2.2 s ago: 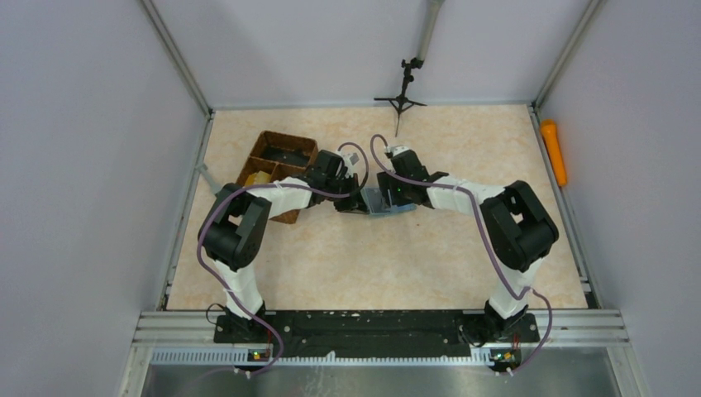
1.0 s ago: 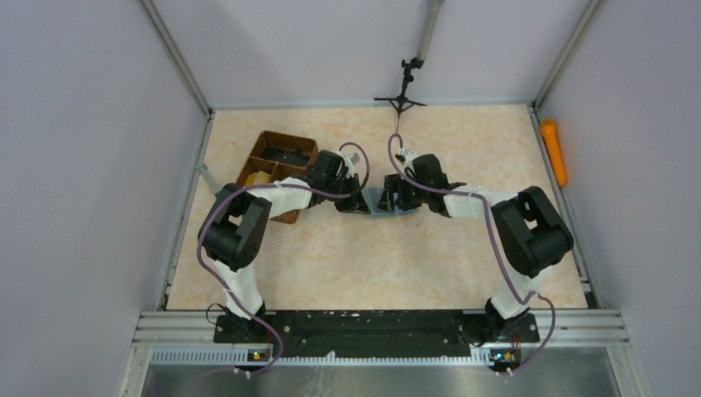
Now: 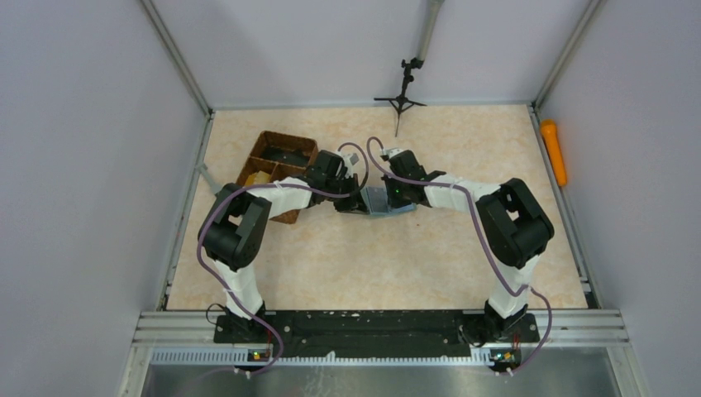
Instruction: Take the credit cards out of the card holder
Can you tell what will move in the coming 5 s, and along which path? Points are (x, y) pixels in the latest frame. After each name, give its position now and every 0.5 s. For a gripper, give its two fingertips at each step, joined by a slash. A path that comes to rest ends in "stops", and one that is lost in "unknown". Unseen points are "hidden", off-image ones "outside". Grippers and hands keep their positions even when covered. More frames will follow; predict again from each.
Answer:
robot's left gripper: (369, 212)/(369, 212) (370, 210)/(371, 210) (363, 212)/(376, 208) (372, 210)/(378, 207) stops

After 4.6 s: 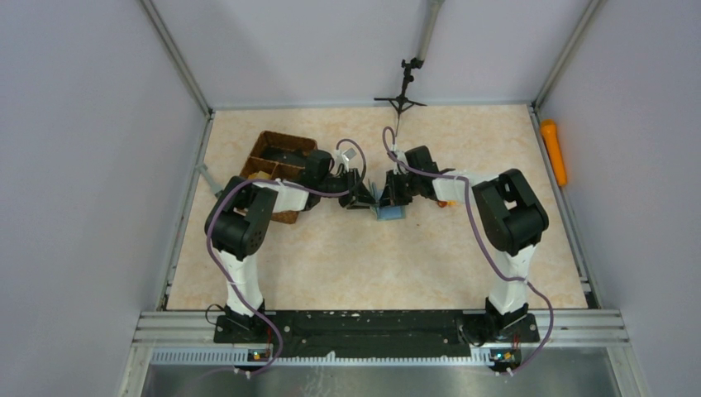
robot's right gripper: (377, 207)/(377, 207) (376, 207)/(377, 207) (377, 207)/(378, 207) (379, 207)/(386, 207) (374, 206)/(389, 207) (381, 203)/(394, 207) (381, 197)/(391, 201) (380, 199)/(390, 203) (380, 202)/(390, 205) (382, 202)/(391, 205) (391, 200)/(403, 201)

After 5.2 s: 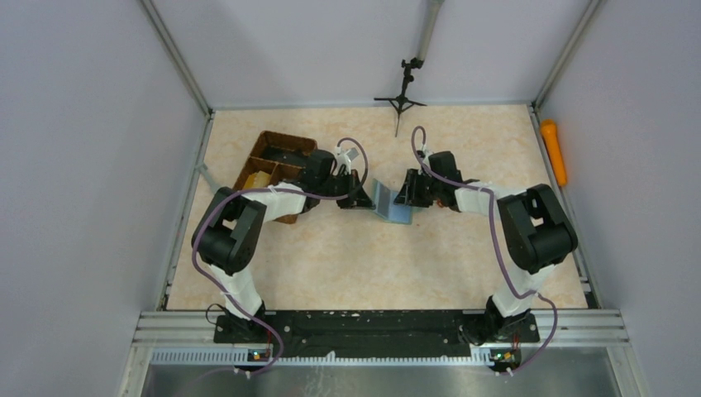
light blue-green card holder: (392, 203) (390, 203) (388, 204) (388, 205) (383, 203) (380, 204) (371, 195) (373, 182) (376, 181) (376, 181) (376, 187)
black credit card: hidden hidden hidden hidden hidden (382, 204) (380, 195) (384, 181) stops
dark grey credit card: (383, 200) (380, 200) (377, 202) (378, 202) (374, 200) (368, 202) (360, 193) (361, 182) (364, 182) (364, 182) (363, 190)
robot's left gripper: (375, 206)/(375, 206) (373, 206)/(373, 206) (370, 209)/(375, 208) (370, 210)/(379, 209) (374, 210)/(376, 210) (367, 209)/(368, 209) (365, 204)/(367, 204) (365, 195)/(366, 195) (368, 195)/(369, 195) (368, 194)/(369, 195) (357, 191)/(365, 191)
robot's right gripper: (395, 201)/(402, 202) (390, 203)/(392, 204) (390, 204)/(392, 204) (387, 206)/(389, 206) (384, 204)/(396, 204) (390, 197)/(410, 198) (395, 193)/(413, 197) (395, 190)/(409, 191) (394, 188)/(402, 185) (397, 184)/(398, 184) (396, 188)/(396, 188)

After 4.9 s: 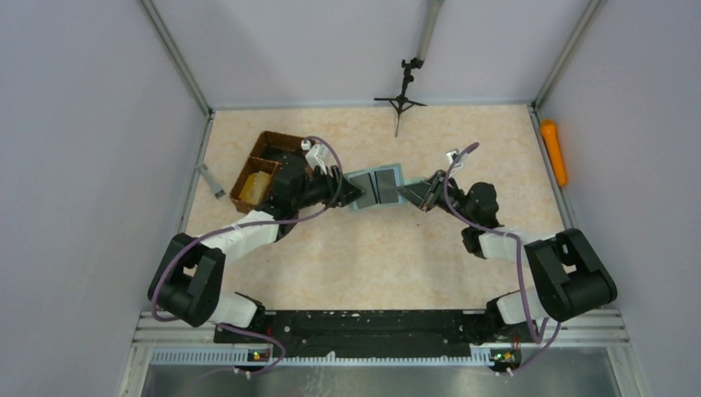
robot's left gripper: (357, 191)/(365, 192) (349, 190)/(354, 190) (370, 205)/(376, 203) (376, 199)/(379, 198) (376, 196)/(376, 196) (371, 194)/(371, 194) (372, 194)/(372, 194) (376, 196)/(376, 196) (378, 198)/(379, 197) (377, 193)/(377, 193) (374, 191)/(374, 191)

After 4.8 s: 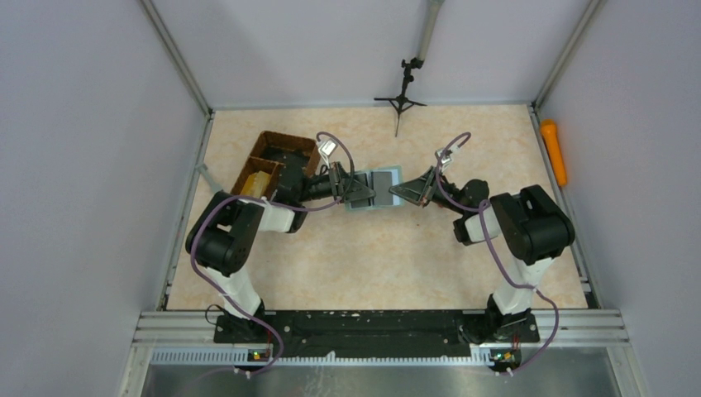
light blue-green card holder: (373, 189) (374, 189) (375, 190) (374, 190) (373, 190) (372, 190) (377, 188) (383, 187) (389, 185) stops
black credit card: (382, 188) (380, 189) (378, 191) (379, 191) (379, 190) (379, 190) (373, 189) (367, 186) (345, 170) (309, 159) (295, 158)
dark grey credit card: (359, 190) (360, 190) (360, 191) (360, 191) (359, 191) (358, 191) (363, 190) (369, 189) (374, 187) stops
robot's left gripper: (375, 192)/(375, 192) (371, 191)/(371, 191) (368, 190)/(368, 190) (371, 194)/(371, 194) (373, 196)/(374, 196) (375, 191)/(375, 191) (370, 189)/(370, 189) (363, 187)/(363, 187) (346, 178)/(346, 178) (311, 153)/(311, 153) (273, 146)/(273, 146)
robot's right gripper: (390, 190)/(390, 190) (390, 190)/(390, 190) (391, 189)/(391, 190) (389, 193)/(389, 193) (389, 194)/(389, 194) (388, 192)/(388, 192) (390, 191)/(390, 191) (395, 188)/(395, 188) (401, 187)/(401, 187) stops

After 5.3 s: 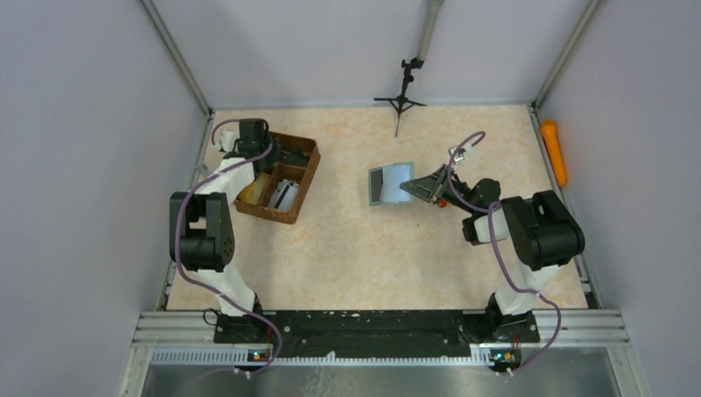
light blue-green card holder: (391, 184) (390, 188) (385, 189) (377, 190) (372, 179) (364, 173) (362, 170) (359, 174) (359, 170) (369, 179) (379, 185)
dark grey credit card: (376, 185) (374, 190) (370, 191) (361, 193) (355, 183) (347, 176) (349, 172) (348, 174) (347, 171) (357, 180) (366, 185)
robot's left gripper: (277, 147)/(277, 147) (282, 146)/(283, 132) (281, 144)/(292, 123) (326, 190)/(339, 181) (340, 187)/(345, 180) (350, 181)/(348, 178) (351, 171)/(352, 171) (348, 182)/(349, 181) (344, 174)/(345, 174) (365, 185)/(366, 185) (368, 188)/(369, 188)
robot's right gripper: (401, 186)/(401, 186) (399, 189)/(399, 189) (398, 190)/(398, 190) (387, 191)/(387, 191) (385, 178)/(385, 178) (378, 174)/(378, 174) (379, 164)/(384, 165) (379, 174)/(402, 170) (379, 172)/(391, 167) (373, 191)/(379, 187) (376, 189)/(379, 186)

